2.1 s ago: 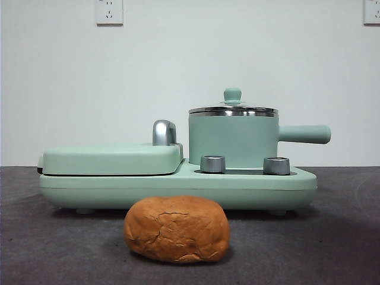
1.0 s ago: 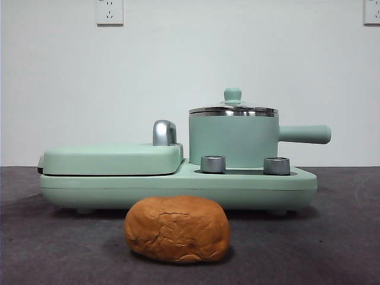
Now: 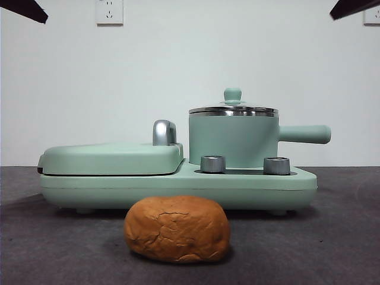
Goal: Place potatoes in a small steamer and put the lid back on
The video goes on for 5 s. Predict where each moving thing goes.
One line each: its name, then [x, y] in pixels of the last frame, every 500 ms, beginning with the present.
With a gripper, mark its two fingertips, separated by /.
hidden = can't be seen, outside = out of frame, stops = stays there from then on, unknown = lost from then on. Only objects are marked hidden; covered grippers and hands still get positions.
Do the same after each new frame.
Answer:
glass lid with green knob: [233, 106] [233, 106] [233, 106] [233, 106] [233, 106] [233, 106] [233, 106] [233, 106] [233, 105] [232, 98] [218, 51]
left gripper: [46, 21]/[47, 18] [57, 17]/[59, 14] [84, 23]/[98, 19] [143, 35]/[163, 28] [191, 65]/[212, 59] [220, 79]/[241, 73] [224, 94]/[246, 90] [228, 98]/[243, 95] [229, 97]/[243, 94] [227, 88]/[241, 85] [217, 42]/[233, 39]
right gripper: [333, 18]/[331, 15] [320, 22]/[317, 18] [333, 20]/[314, 16] [334, 22]/[313, 14] stops

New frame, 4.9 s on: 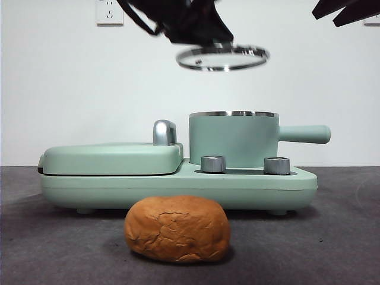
glass lid with green knob: [223, 56] [182, 14] [122, 7] [61, 18] [9, 20] [5, 17] stops
brown potato: [177, 229] [177, 229] [177, 229] [177, 229] [177, 229] [177, 229] [178, 227] [222, 115] [248, 40] [247, 55] [240, 104]
right gripper: [335, 24]/[313, 16] [337, 31]/[317, 22] [311, 29]/[295, 16] [267, 53]/[262, 43] [205, 119]/[221, 124] [177, 209]/[199, 199] [184, 237]/[207, 221] [219, 113]/[250, 106] [242, 32]/[271, 37] [240, 50]/[267, 53] [232, 101]/[256, 102]

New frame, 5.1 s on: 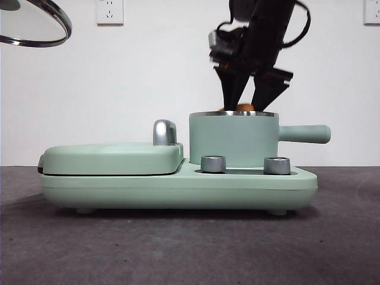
glass lid with green knob: [5, 17] [5, 17] [7, 16] [18, 11] [61, 17] [128, 38] [186, 64] [220, 79] [231, 92] [233, 102] [233, 104]
left gripper: outside outside outside outside outside [122, 22]/[143, 18] [181, 49]/[198, 44] [215, 66]/[230, 63] [227, 80]/[241, 77] [228, 93]/[243, 91] [229, 95]/[244, 93]
right gripper: [229, 116]/[252, 117] [229, 124]/[246, 125] [221, 31]/[246, 39] [261, 11]/[288, 21] [313, 0]/[340, 7] outside [351, 0]/[370, 3] [356, 0]/[373, 5] outside outside outside

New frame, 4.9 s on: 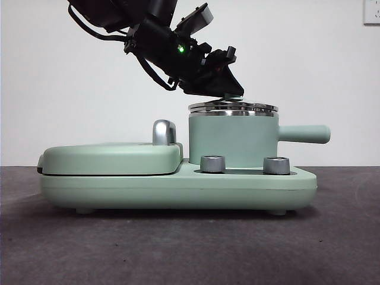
left gripper: [229, 95]/[243, 92] [229, 97]/[244, 95] [228, 98]/[246, 94] [209, 86]/[237, 77] [139, 50]/[163, 29] [64, 60]/[92, 31] [56, 55]/[63, 46] outside outside outside outside

